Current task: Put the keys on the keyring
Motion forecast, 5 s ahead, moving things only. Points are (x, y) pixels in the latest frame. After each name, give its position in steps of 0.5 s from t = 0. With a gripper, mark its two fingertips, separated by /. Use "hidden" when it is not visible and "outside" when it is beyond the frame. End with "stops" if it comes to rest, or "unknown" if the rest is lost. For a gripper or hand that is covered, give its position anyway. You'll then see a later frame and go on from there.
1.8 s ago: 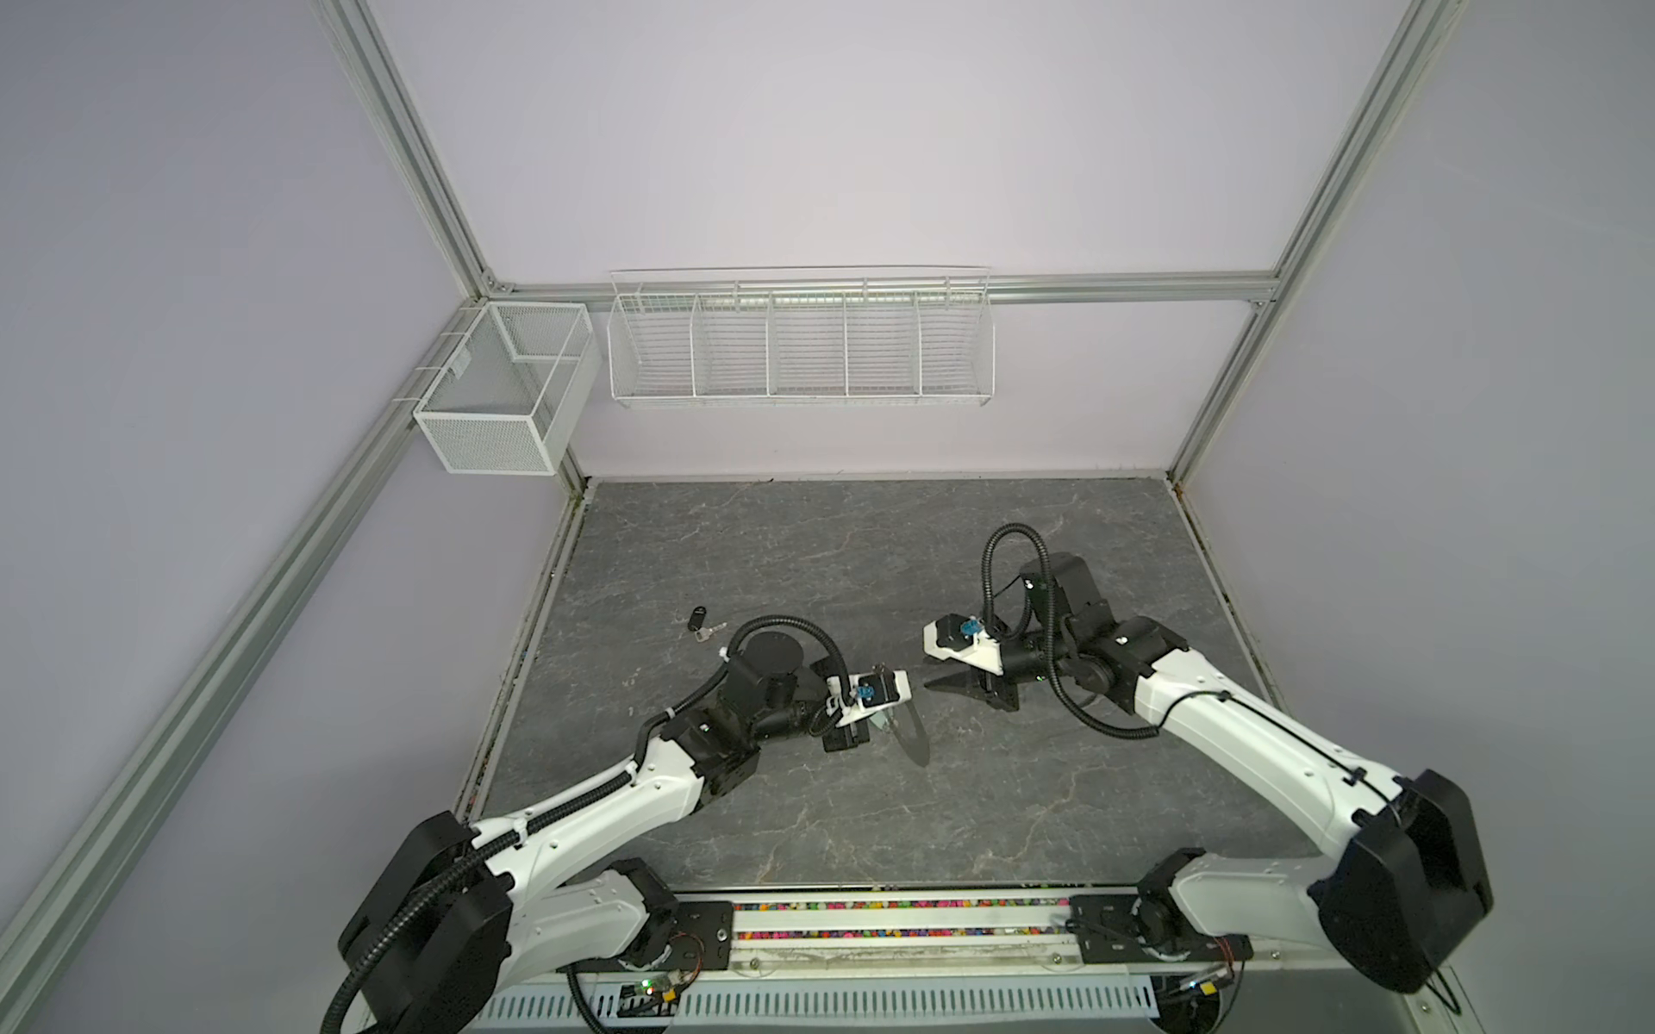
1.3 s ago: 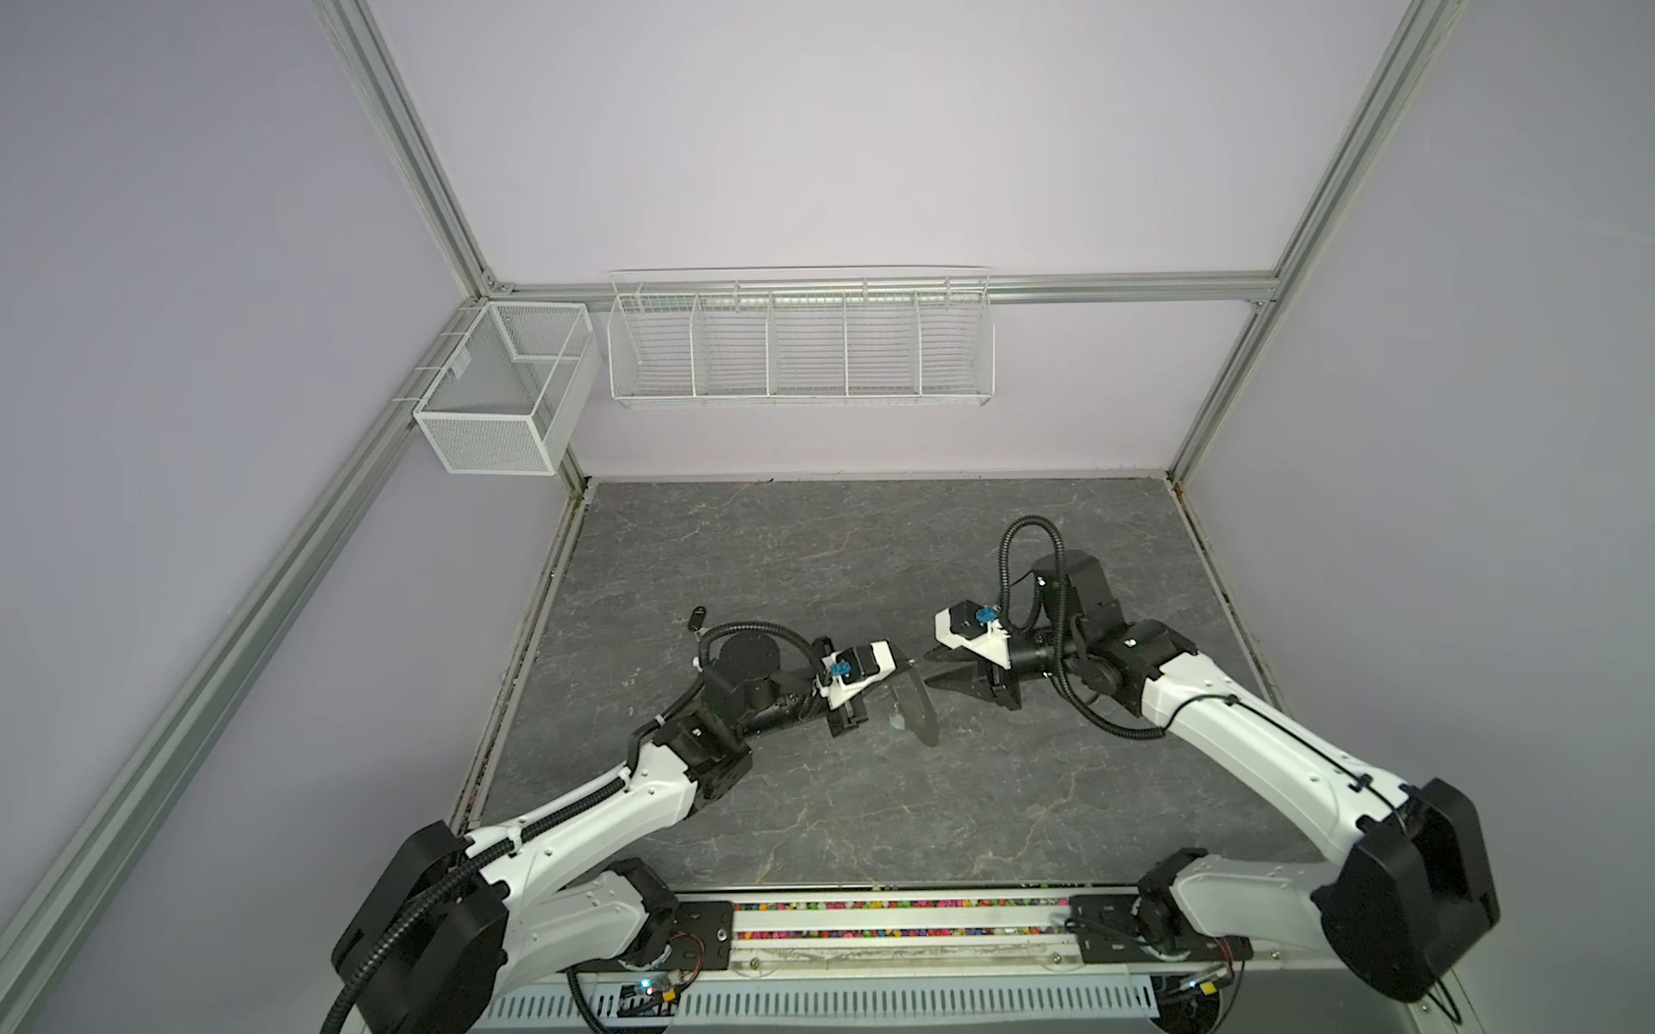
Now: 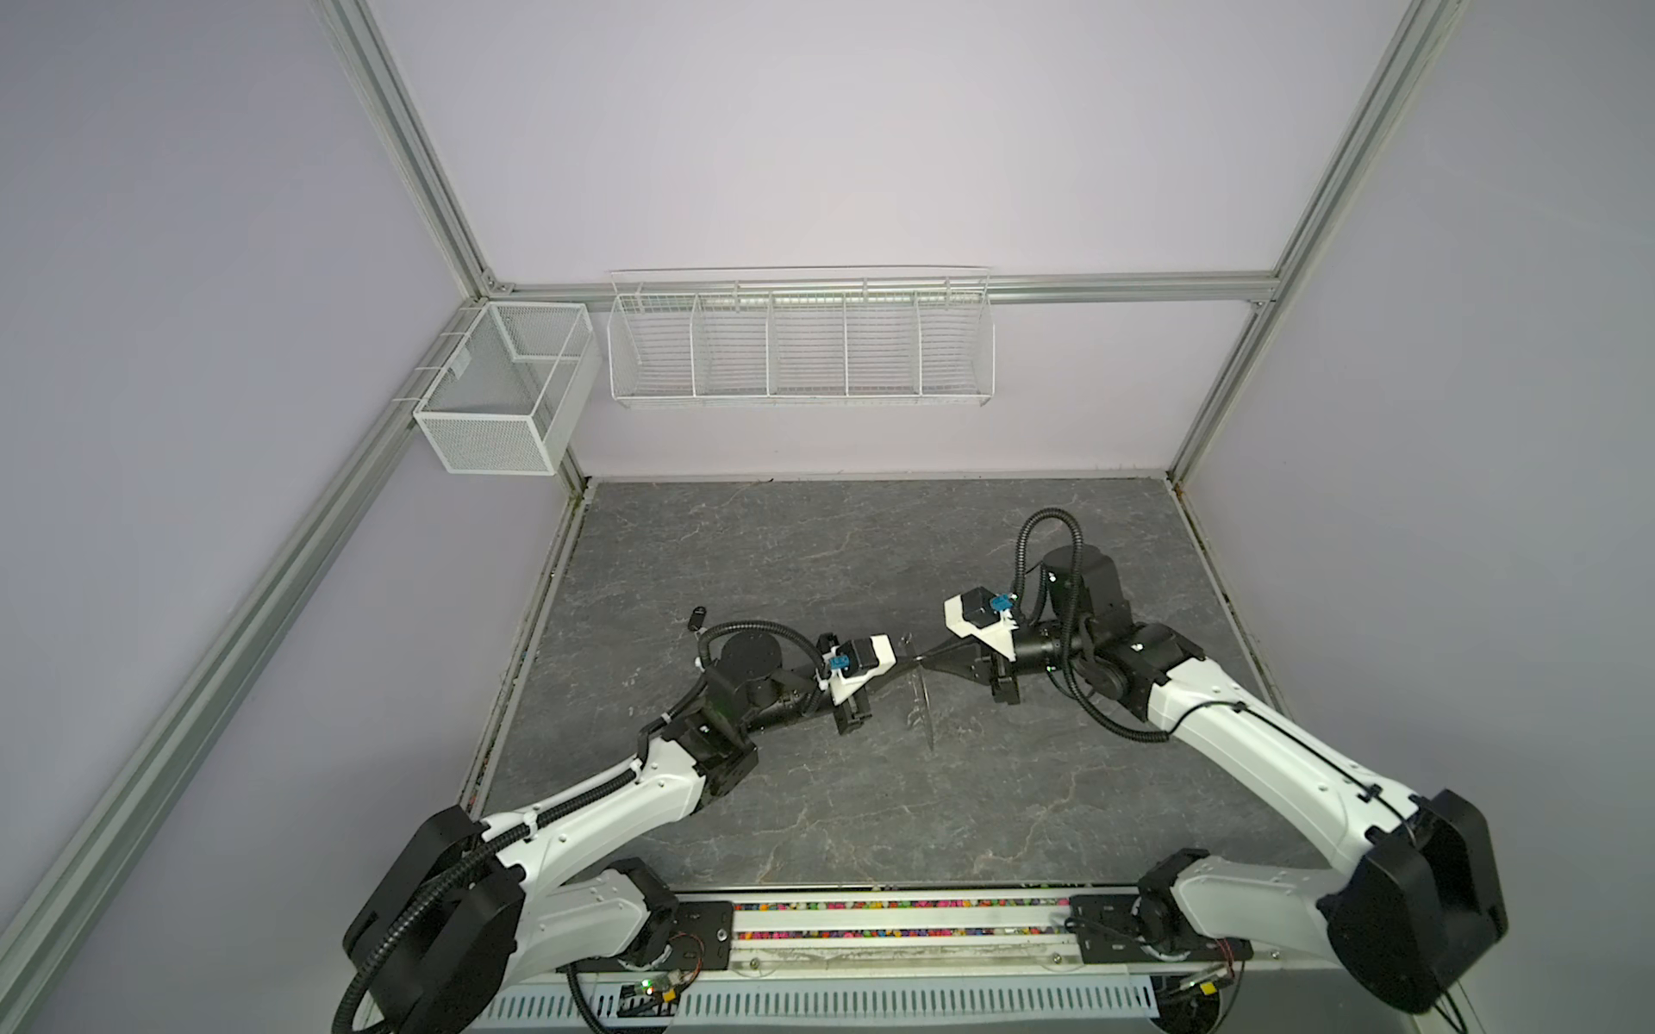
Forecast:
large flat metal keyring: (926, 701) (921, 699) (918, 701) (913, 703) (915, 703) (919, 702) (929, 689) (934, 670) stops
robot's left gripper: (913, 660)/(914, 662) (898, 646)/(906, 669) (900, 642)/(907, 663) (909, 652)/(913, 665) (916, 661)/(917, 665) (922, 663)/(922, 664) (926, 636)/(927, 637) (932, 621)/(933, 623) stops
robot's right gripper: (922, 663)/(922, 661) (923, 659)/(923, 658) (927, 666)/(927, 665) (923, 672)/(923, 671) (924, 673)/(924, 671) (939, 663)/(941, 641) (964, 645)/(967, 623) (947, 643)/(949, 624) (943, 630)/(944, 612) (939, 631)/(939, 621) (939, 631)/(939, 628)

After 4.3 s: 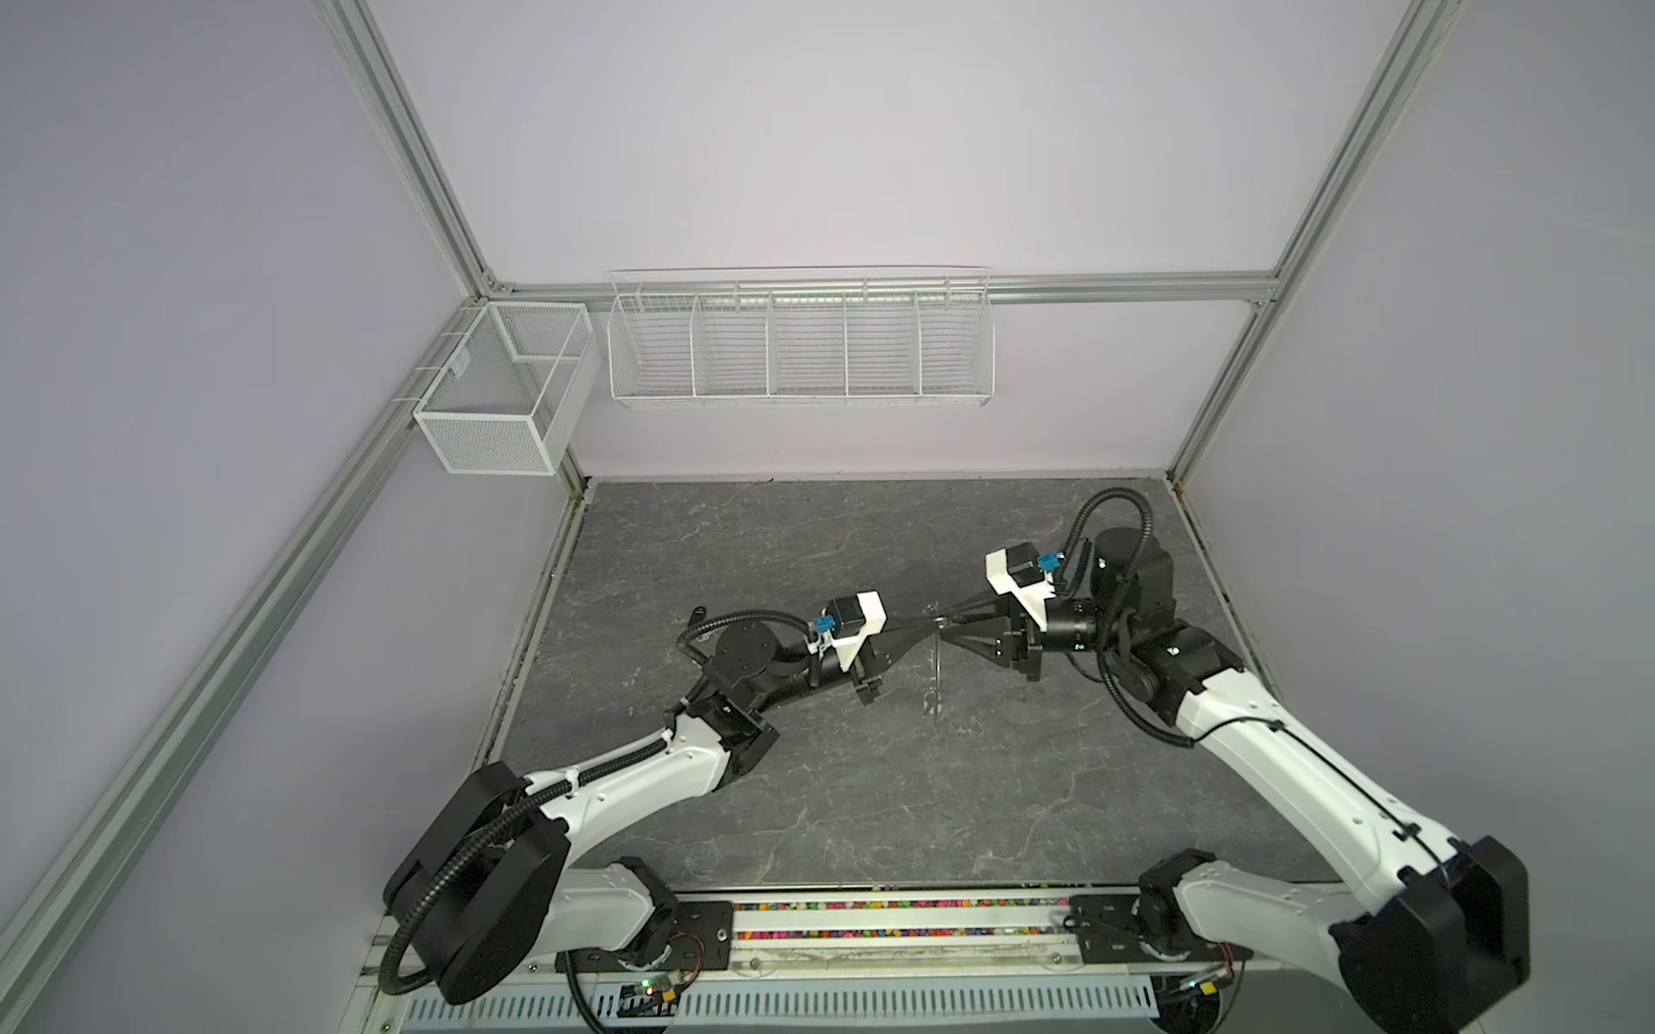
large flat metal keyring: (936, 664) (931, 667) (934, 672) (925, 685) (913, 704) (913, 717) (910, 723) (903, 726) (903, 729) (905, 728) (876, 694)
key with pale green tag: (931, 701) (913, 688) (923, 690) (938, 705) (927, 719) (921, 721) (916, 726) (917, 726) (918, 726) (904, 697) (867, 680)
robot's left gripper: (935, 623)/(935, 625) (934, 623)/(935, 624) (915, 614)/(928, 643) (895, 630)/(906, 658) (897, 641)/(904, 663) (900, 664)/(905, 688) (901, 673)/(904, 693) (903, 682)/(905, 690) (907, 692)/(908, 694) (902, 688)/(902, 689) (883, 663)/(883, 665)
robot's right gripper: (939, 633)/(940, 617) (938, 631)/(938, 626) (940, 637)/(940, 634) (940, 645)/(941, 644) (930, 670)/(931, 669) (922, 685)/(922, 683) (918, 690)/(918, 688) (916, 691)/(916, 690) (916, 698)/(915, 679) (940, 697)/(943, 672) (915, 663)/(921, 641)

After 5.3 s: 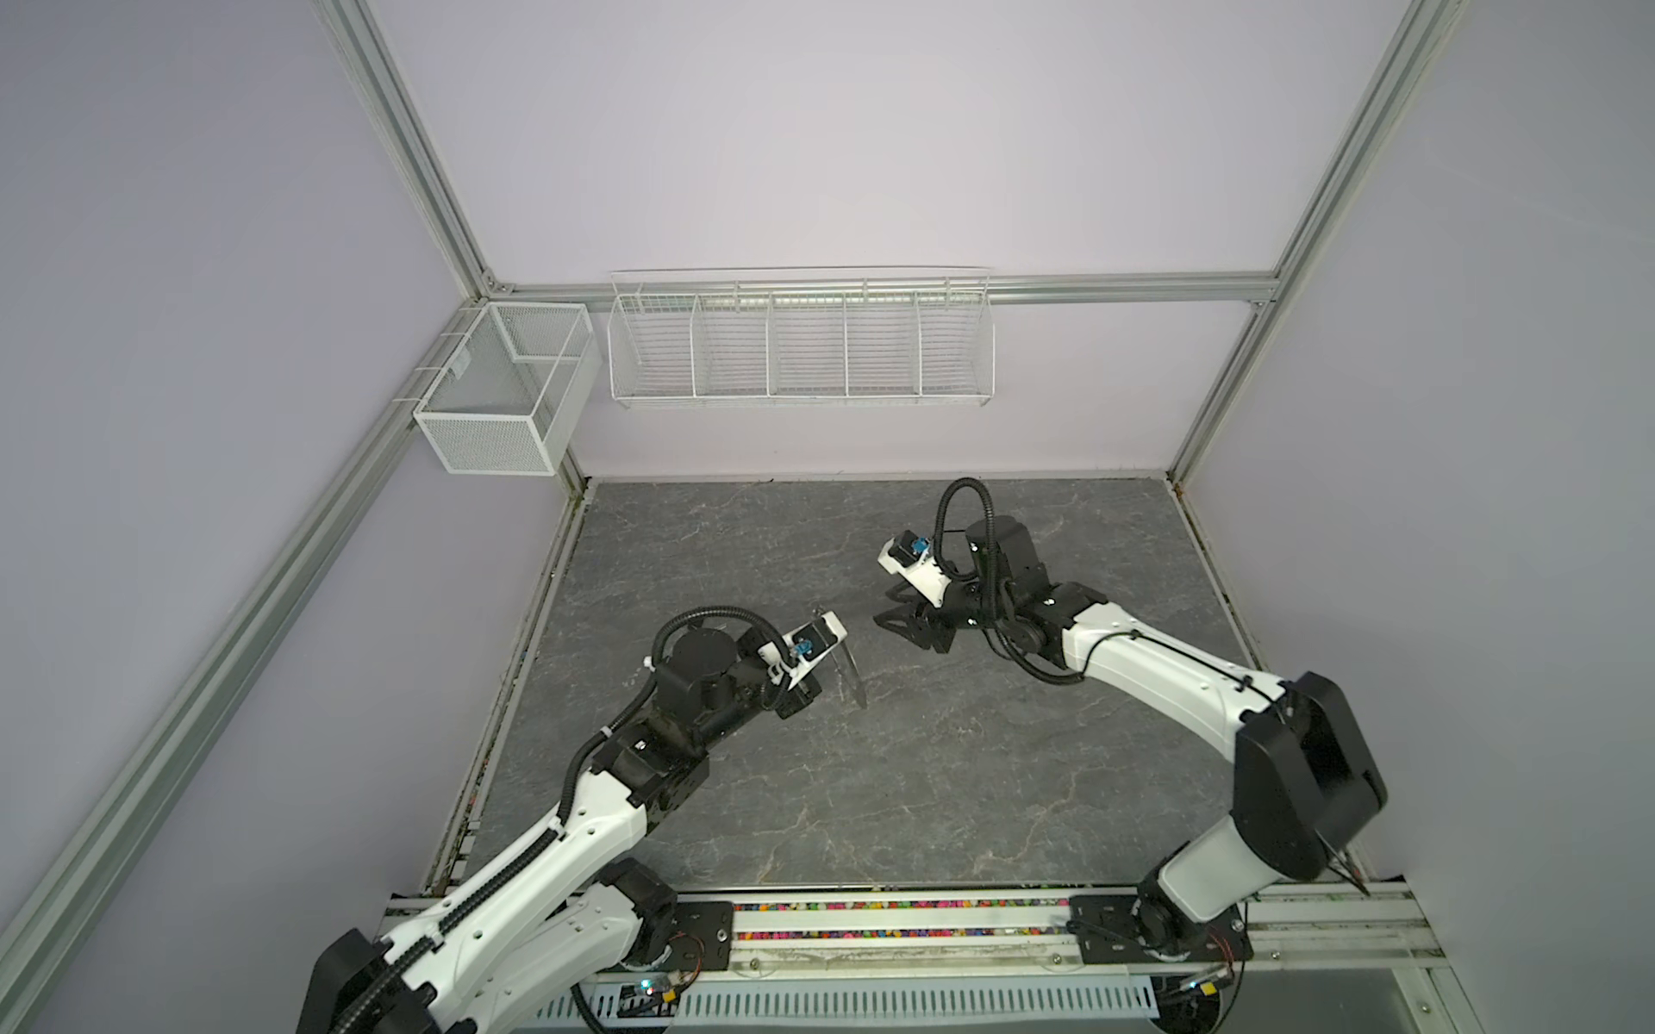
large flat metal keyring: (851, 664) (731, 581) (691, 561) (683, 565) (684, 577) (683, 584) (685, 583) (696, 581) (683, 580) (672, 582) (670, 582)
robot's left gripper: (831, 629)/(832, 631) (698, 557)/(699, 558) (673, 551)/(675, 552) (647, 545)/(649, 546) (654, 552)/(655, 553) (663, 557)/(665, 558) stops
robot's right gripper: (877, 619)/(888, 597) (802, 618)/(831, 592) (732, 591)/(766, 572) (684, 639)/(721, 607) (680, 635)/(713, 610) (696, 646)/(720, 628) (718, 667)/(740, 646) (698, 648)/(719, 629) (706, 647)/(719, 634) (702, 653)/(710, 645) (710, 658)/(715, 652)

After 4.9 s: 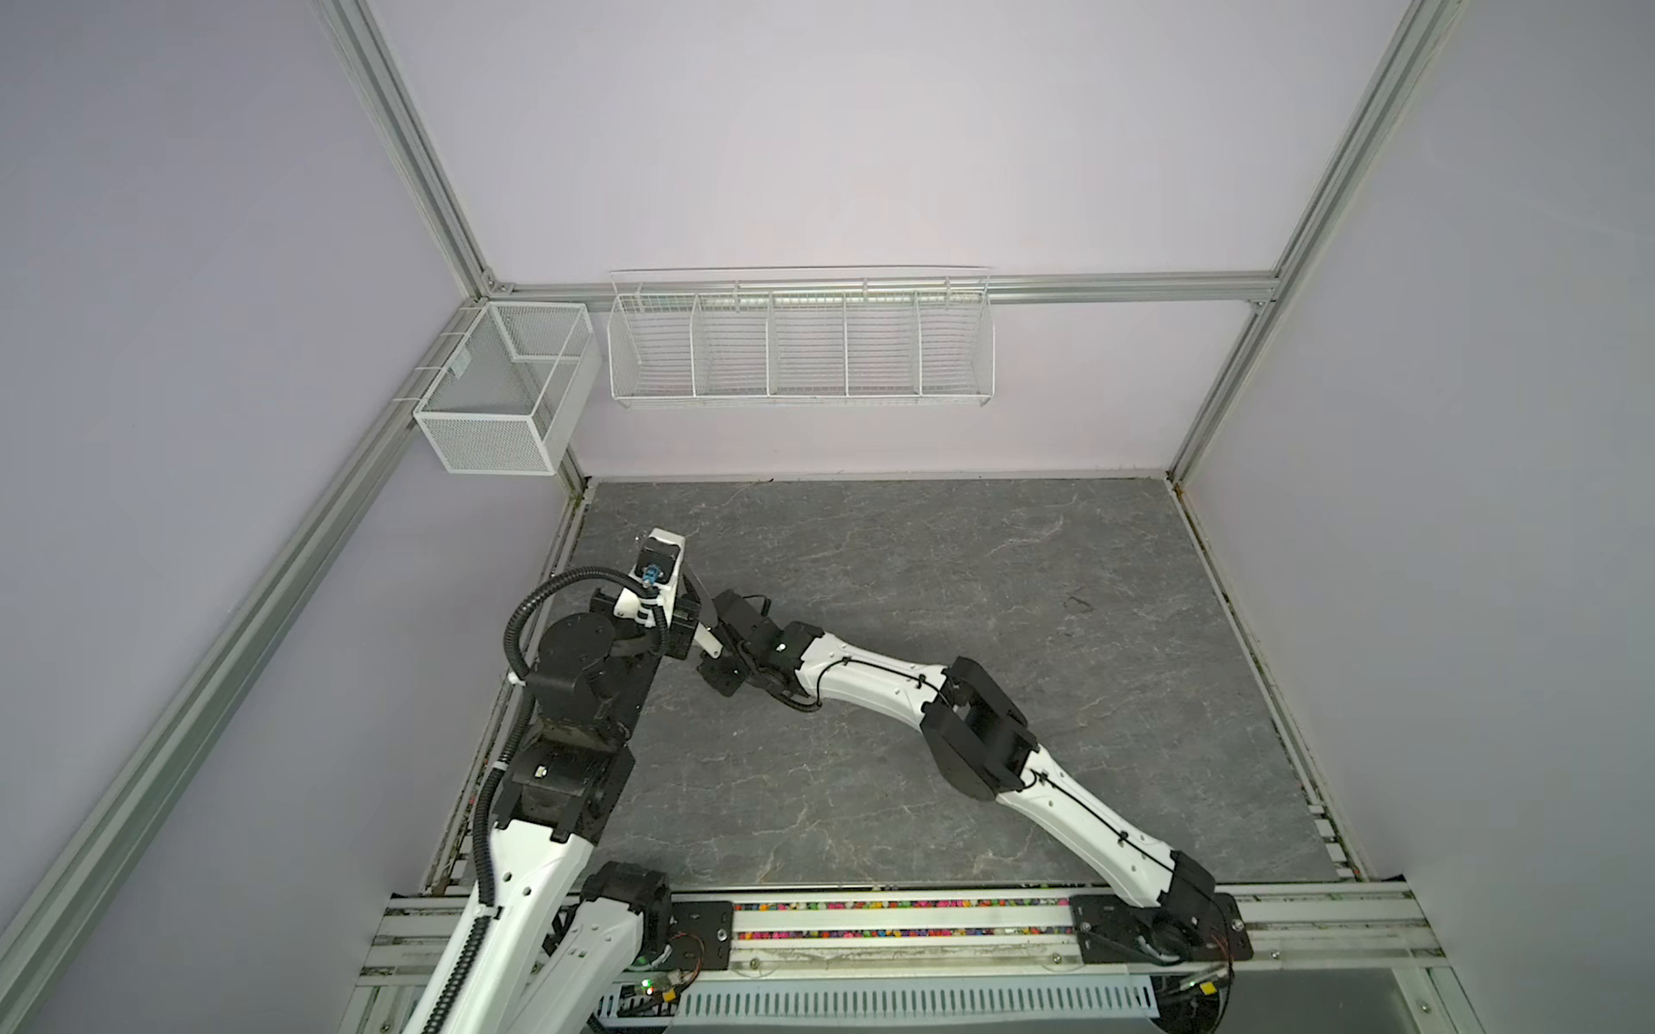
large flat metal keyring: (670, 582) (672, 582) (670, 582) (668, 582) (676, 582) (684, 577) (708, 572) (704, 574) (688, 576) (705, 572) (709, 571)
robot's right gripper: (708, 657)/(713, 651) (715, 664)/(728, 649) (705, 656)/(715, 646) (709, 654)/(711, 651) (725, 663)/(727, 662) (713, 661)/(732, 648) (675, 643)/(707, 630) (671, 645)/(701, 635) stops

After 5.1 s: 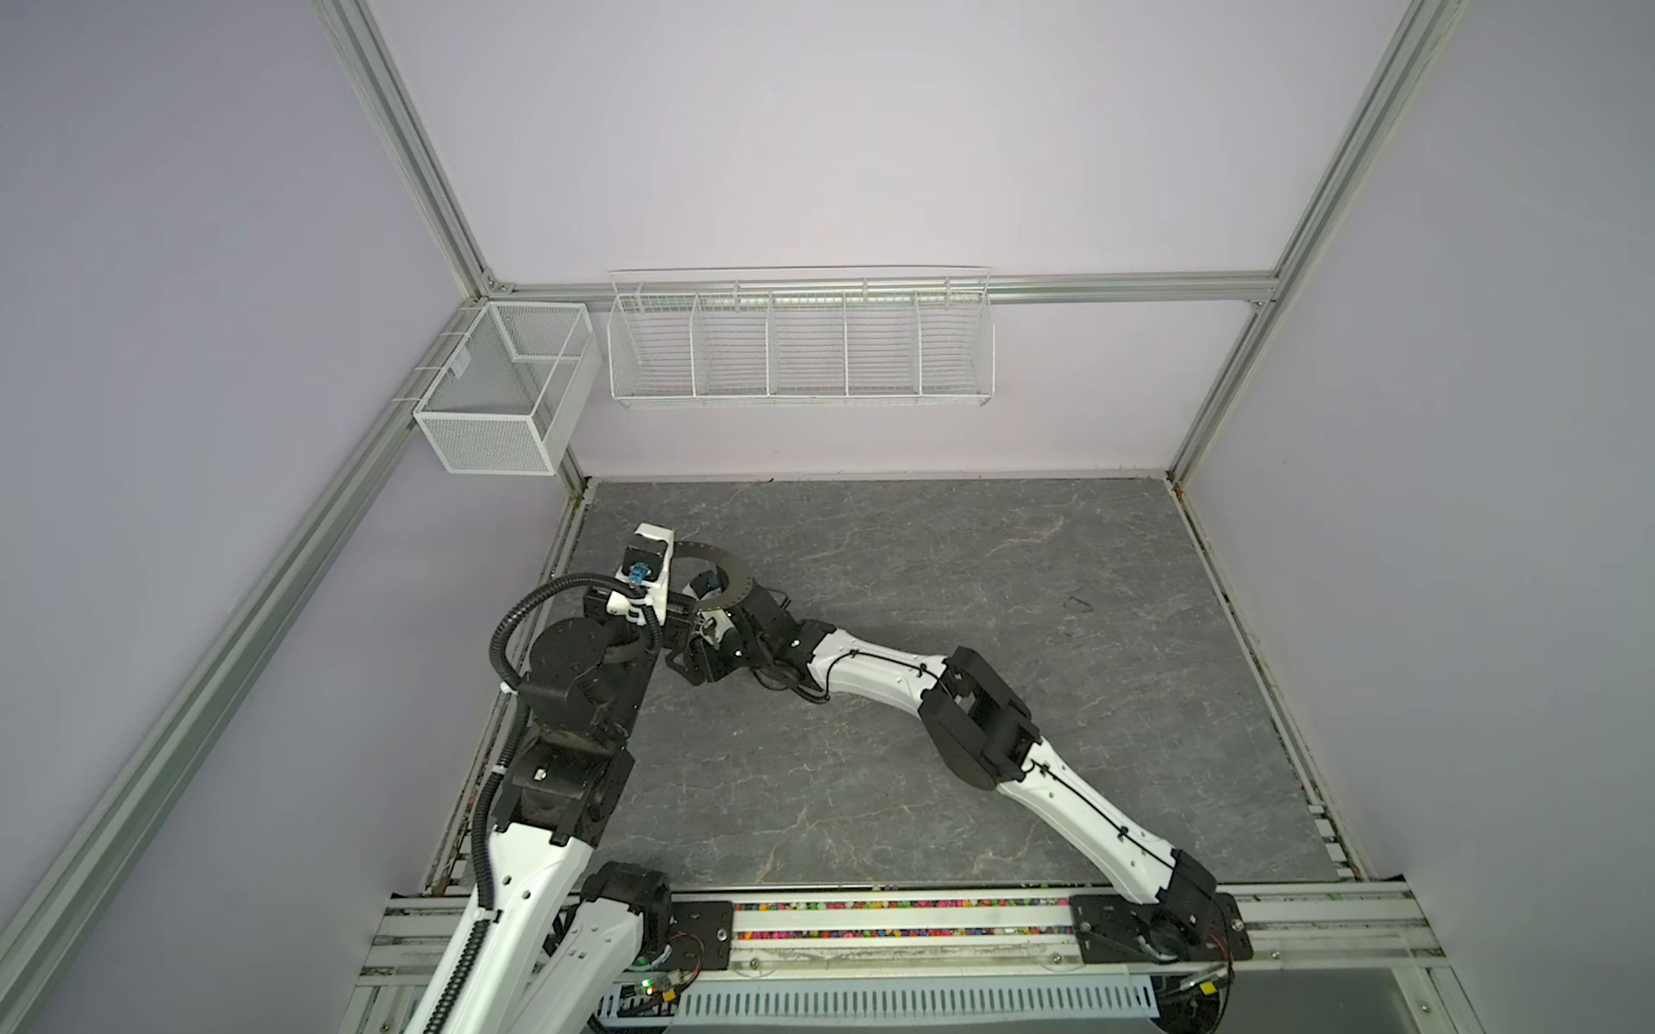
key with black tag: hidden hidden hidden hidden hidden hidden (706, 636) (706, 636) hidden hidden (786, 672)
robot's right gripper: (667, 659)/(698, 642) (662, 663)/(695, 644) (660, 659)/(692, 639) (655, 659)/(687, 640) (659, 666)/(689, 649) (698, 691)/(730, 672) (751, 693)/(782, 673) (713, 654)/(739, 638) (708, 648)/(722, 638) (712, 648)/(713, 647) (778, 671)/(778, 670)

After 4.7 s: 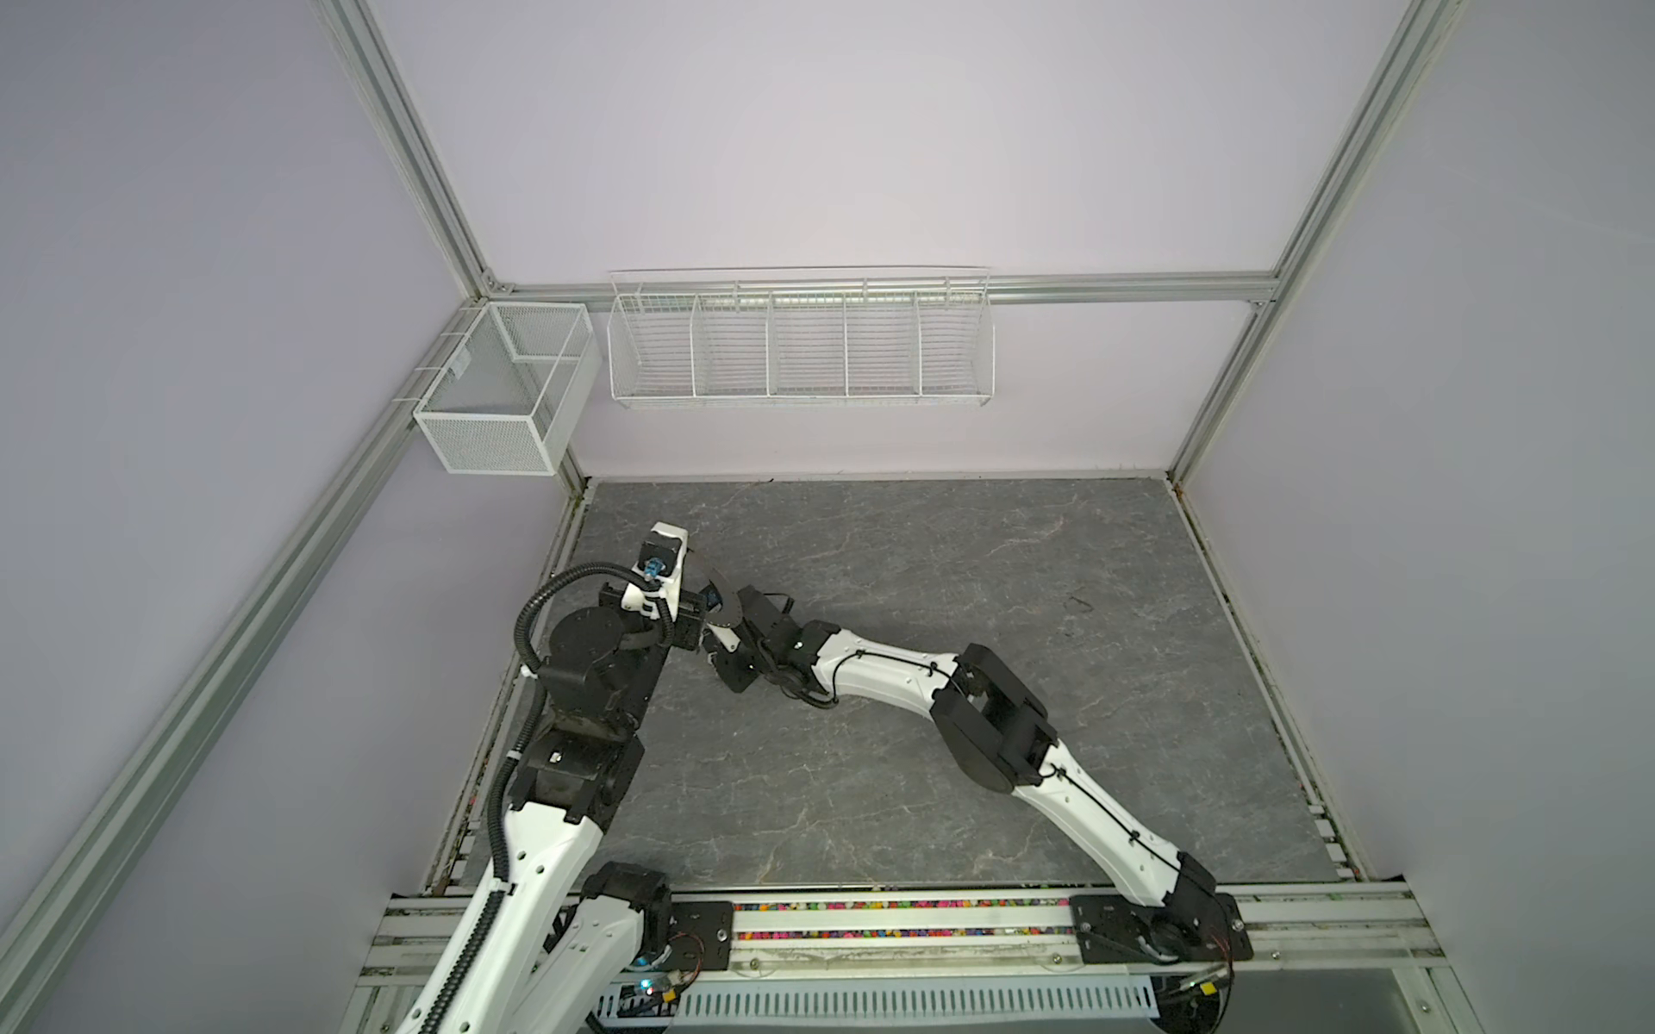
large flat metal keyring: (690, 582) (716, 579) (731, 579) (742, 576) (745, 575) (743, 580) (746, 582) (751, 582) (759, 583) (766, 584) (810, 607)
key with pale green tag: hidden hidden hidden hidden (740, 628) hidden hidden hidden hidden (773, 641) (802, 656)
key with black tag: hidden (786, 672) (820, 684) (845, 690) (852, 692) (856, 693) (857, 692) (858, 689) (868, 685) (878, 681) (890, 666)
robot's left gripper: (679, 549)/(681, 549) (688, 549)/(689, 549) (707, 547)/(708, 548) (718, 548)/(720, 549) (722, 546)/(724, 547) (723, 547)/(725, 548) (726, 548)/(728, 549) (732, 550)/(733, 551) (736, 552)/(738, 553) (740, 553)/(742, 554) (791, 570)/(792, 572)
robot's right gripper: (721, 651)/(721, 650) (803, 680)/(804, 679) (851, 696)/(852, 694) (869, 693)/(870, 692) (861, 683)/(892, 637) (870, 672)/(900, 644) (866, 686)/(884, 672) (869, 697)/(883, 685) (868, 689)/(873, 685) (873, 692)/(874, 691) (907, 649)/(907, 648)

